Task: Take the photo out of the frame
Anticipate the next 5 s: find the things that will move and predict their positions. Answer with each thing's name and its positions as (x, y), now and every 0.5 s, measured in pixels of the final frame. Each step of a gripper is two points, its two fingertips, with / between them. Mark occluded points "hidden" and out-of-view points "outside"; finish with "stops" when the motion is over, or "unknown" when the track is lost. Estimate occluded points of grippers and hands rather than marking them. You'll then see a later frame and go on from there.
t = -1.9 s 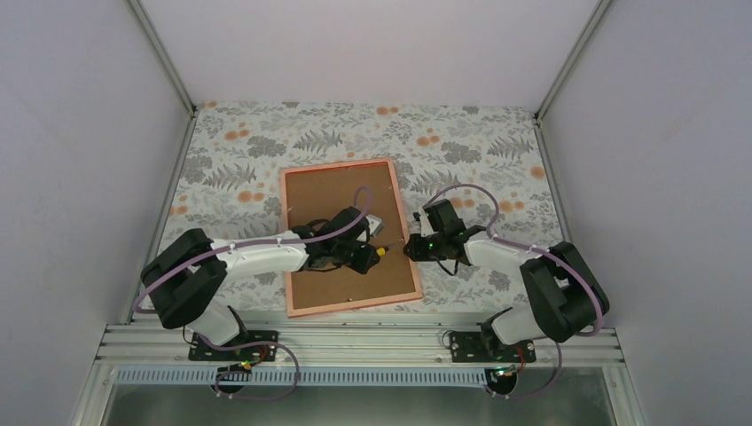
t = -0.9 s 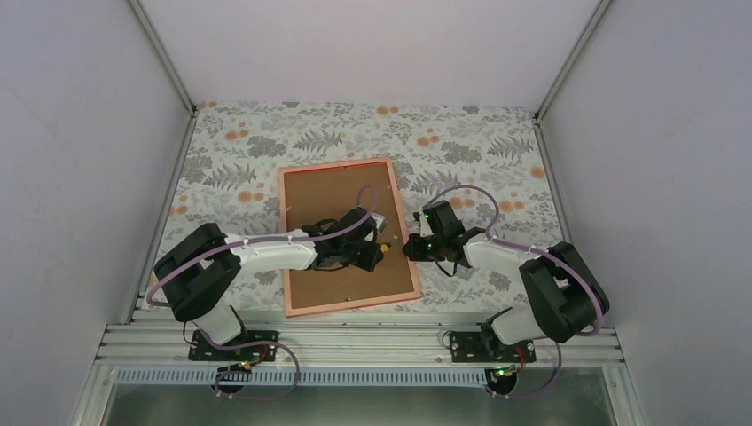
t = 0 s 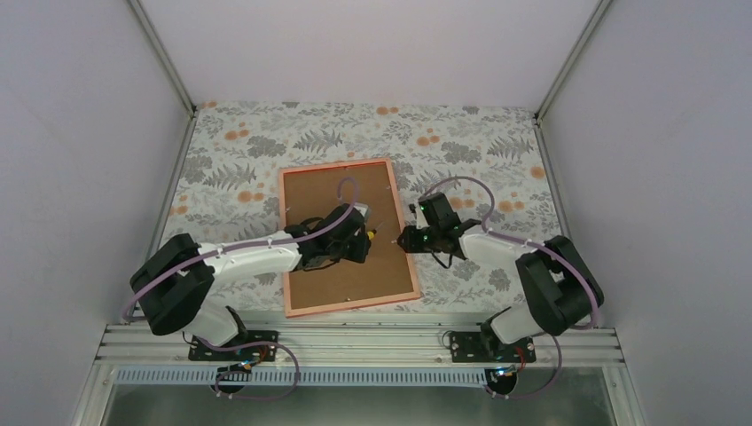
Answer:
pink wooden picture frame: (343, 233) (343, 233) (344, 235) (349, 241) (350, 241) (350, 241) (350, 241) (351, 242) (357, 239) (372, 231) (380, 224)
yellow-handled screwdriver: (370, 235) (358, 225) (364, 218) (376, 215) (382, 212) (384, 210) (381, 207) (368, 200) (358, 200) (346, 202) (338, 206)
robot's left gripper: (364, 243)/(369, 244) (353, 233)/(359, 234) (359, 225)/(364, 227) (372, 221)/(378, 222) (378, 218)/(383, 220) (379, 215)/(384, 217) (379, 215)/(384, 216) (364, 208)/(369, 208) (355, 206)/(361, 206) (338, 216)/(344, 216) (333, 215)/(339, 215)
robot's right gripper: (398, 241)/(407, 241) (391, 210)/(400, 210) (394, 205)/(398, 205) (401, 214)/(403, 214) (401, 215)/(404, 215) (401, 215)/(404, 215) (401, 215)/(403, 215) (402, 216)/(404, 216) (405, 216)/(408, 216) (435, 213)/(438, 214) (430, 215)/(446, 221)

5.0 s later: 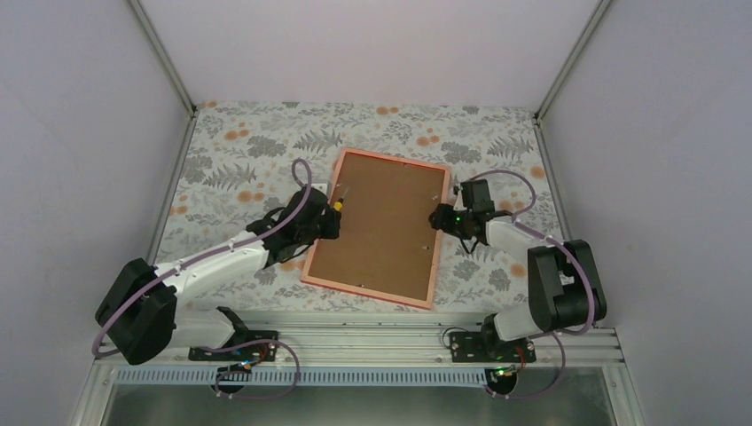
pink wooden picture frame: (381, 224) (381, 224) (366, 226) (344, 216) (330, 209) (330, 209) (330, 210) (332, 210) (337, 213) (340, 220) (340, 222)
yellow-handled screwdriver: (337, 206) (336, 208) (331, 208) (319, 209) (314, 212) (320, 216) (323, 218) (332, 221) (351, 227) (371, 235) (383, 236)
robot's left gripper: (333, 214)/(339, 215) (332, 216)/(338, 216) (327, 216)/(333, 217) (310, 217)/(315, 217) (310, 219)/(315, 219) (316, 225)/(321, 225) (319, 225)/(324, 225) (326, 227)/(332, 228) (346, 234)/(351, 235) (369, 245)/(374, 247) (381, 246)/(386, 247)
robot's right gripper: (430, 218)/(446, 224) (415, 256)/(436, 261) (383, 277)/(405, 279) (324, 274)/(347, 270) (352, 229)/(375, 225) (390, 178)/(411, 176) (392, 184)/(404, 181) (404, 191)/(409, 190) (417, 215)/(421, 216) (416, 242)/(421, 242) (414, 236)/(422, 237)

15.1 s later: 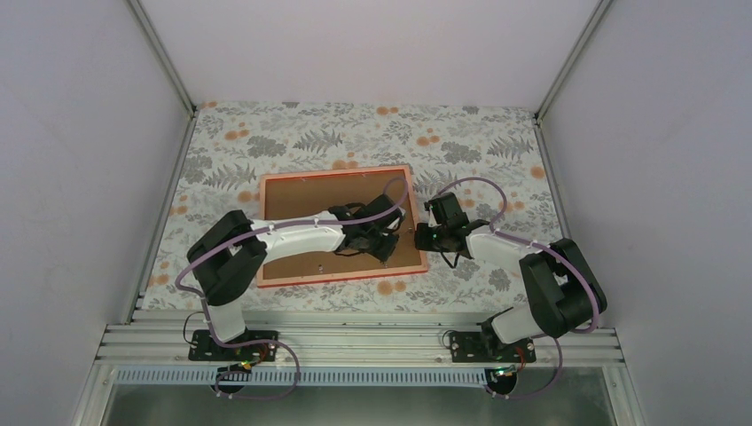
pink wooden picture frame: (340, 224) (340, 224) (340, 224) (340, 224) (340, 224) (340, 224) (339, 223) (343, 219) (369, 201) (371, 200) (352, 198)
yellow-handled screwdriver: (396, 237) (394, 235) (396, 242) (397, 246) (398, 244) (398, 242) (390, 240) (367, 234) (334, 225) (326, 222) (323, 221)
robot's left gripper: (385, 244)/(390, 247) (384, 244)/(389, 247) (388, 251)/(394, 253) (392, 254)/(397, 255) (393, 252)/(399, 252) (393, 251)/(398, 251) (386, 249)/(392, 250) (360, 242)/(366, 242) (328, 234)/(333, 233) (321, 231)/(327, 231) (320, 230)/(326, 230)
robot's right gripper: (416, 238)/(419, 239) (415, 238)/(419, 239) (415, 238)/(419, 239) (415, 238)/(418, 238) (415, 238)/(418, 238) (415, 238)/(418, 238) (415, 238)/(418, 238) (419, 234)/(421, 235) (435, 233)/(441, 236) (423, 240)/(441, 247) (389, 256)/(410, 260)

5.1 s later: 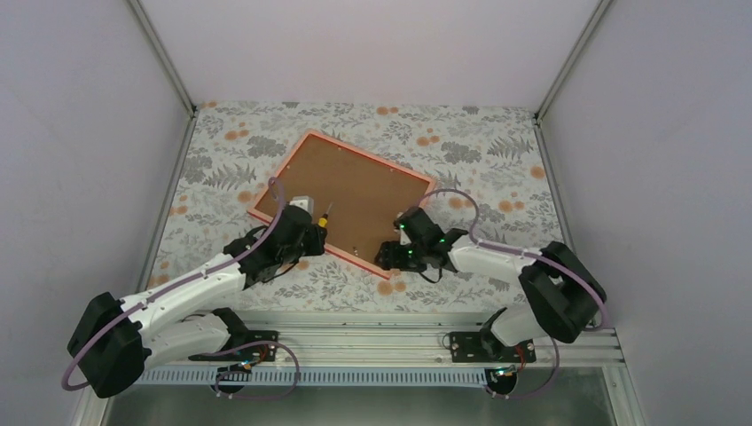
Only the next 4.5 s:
pink wooden picture frame: (345, 198) (329, 195) (329, 195) (329, 195) (328, 196) (335, 197) (341, 205) (339, 214) stops
yellow-handled screwdriver: (323, 221) (315, 220) (310, 220) (312, 223) (317, 224) (325, 224) (340, 229) (354, 233) (372, 239) (381, 244)
robot's left gripper: (319, 231)/(325, 231) (311, 231)/(316, 230) (306, 230)/(312, 230) (308, 233)/(314, 232) (313, 232)/(319, 231) (320, 233)/(325, 233) (336, 237)/(342, 237) (348, 242)/(354, 243) (367, 248)/(373, 249) (374, 253)/(380, 254)
robot's right gripper: (375, 261)/(396, 263) (345, 268)/(367, 265) (376, 202)/(398, 200) (387, 177)/(404, 174) (391, 182)/(401, 180) (403, 198)/(409, 197) (409, 226)/(414, 226) (398, 248)/(405, 249) stops

